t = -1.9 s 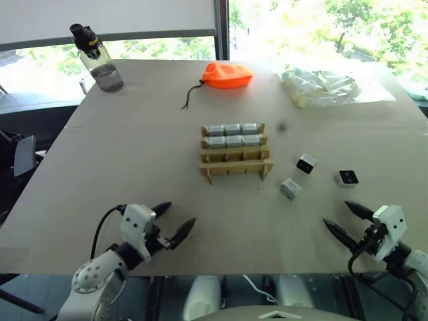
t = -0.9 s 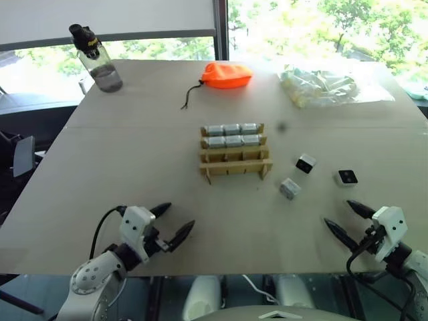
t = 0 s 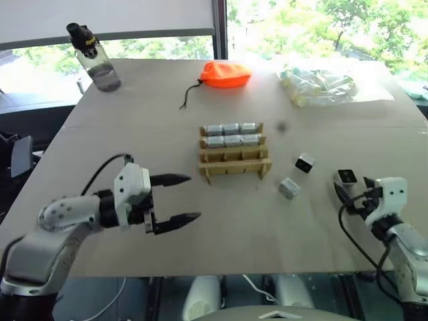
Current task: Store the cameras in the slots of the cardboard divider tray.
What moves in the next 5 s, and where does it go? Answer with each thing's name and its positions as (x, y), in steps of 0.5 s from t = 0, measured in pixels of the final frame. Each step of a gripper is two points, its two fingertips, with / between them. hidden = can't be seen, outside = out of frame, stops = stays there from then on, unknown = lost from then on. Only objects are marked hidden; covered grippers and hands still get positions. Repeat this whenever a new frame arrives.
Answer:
small silver and black camera: (346, 178) (346, 178) (346, 178) (347, 177) (308, 146) (258, 155) (238, 162) (236, 163) (230, 155) (215, 149) (212, 150)
left gripper: (192, 178)/(201, 214) (197, 174)/(200, 217) (199, 172)/(202, 216) (199, 169)/(201, 212) (202, 148)/(208, 183) (222, 141)/(228, 169) (230, 149)/(235, 172) (232, 154)/(234, 168) (225, 145)/(228, 154) (211, 141)/(212, 152) (209, 143)/(210, 155)
right gripper: (334, 182)/(363, 177) (328, 175)/(357, 172) (328, 177)/(357, 176) (335, 178)/(357, 177) (301, 155)/(314, 136) (259, 165)/(259, 144) (243, 170)/(237, 152) (239, 174)/(232, 147) (245, 176)/(245, 142) (291, 200)/(302, 169) (325, 234)/(334, 199)

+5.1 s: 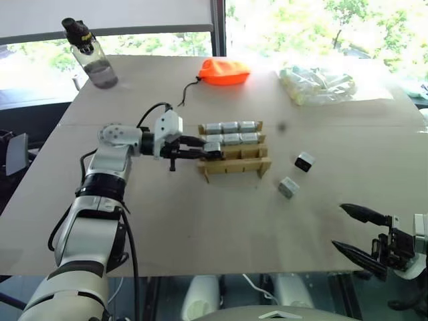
small silver camera: (289, 188) (289, 188) (289, 188) (289, 188) (289, 188) (287, 187) (275, 165) (242, 152) (230, 154) stops
left gripper: (209, 143)/(210, 155) (211, 148)/(213, 159) (216, 146)/(217, 167) (193, 159)/(190, 190) (173, 175)/(179, 210) (171, 177)/(180, 215) (167, 173)/(177, 209) (151, 167)/(168, 201) (142, 172)/(162, 206) (144, 169)/(163, 204) (159, 166)/(175, 200)
right gripper: (331, 241)/(339, 205) (331, 241)/(339, 206) (330, 243)/(339, 208) (298, 210)/(316, 187) (285, 204)/(302, 182) (288, 193)/(296, 184) (278, 171)/(285, 159) (247, 155)/(249, 142) (236, 158)/(236, 143) (235, 162)/(235, 135) (262, 161)/(268, 134)

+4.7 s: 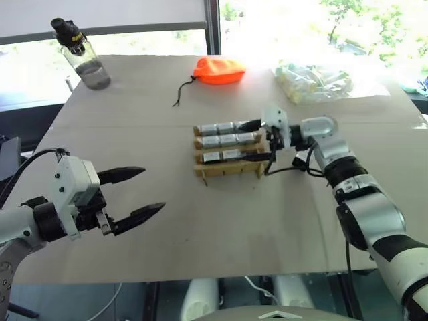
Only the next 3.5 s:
small silver and black camera: (302, 161) (301, 160) (298, 158) (280, 148) (261, 137) (252, 147) (250, 151) (248, 154)
left gripper: (146, 169)/(166, 203) (168, 163)/(181, 198) (182, 159)/(191, 195) (180, 161)/(189, 196) (177, 162)/(187, 198) (170, 163)/(183, 197) (166, 162)/(182, 197) (163, 162)/(181, 197)
right gripper: (237, 158)/(237, 128) (279, 162)/(289, 138) (299, 162)/(315, 141) (282, 152)/(291, 136) (264, 142)/(267, 130) (255, 153)/(256, 135) (256, 160)/(254, 135) (259, 162)/(253, 134)

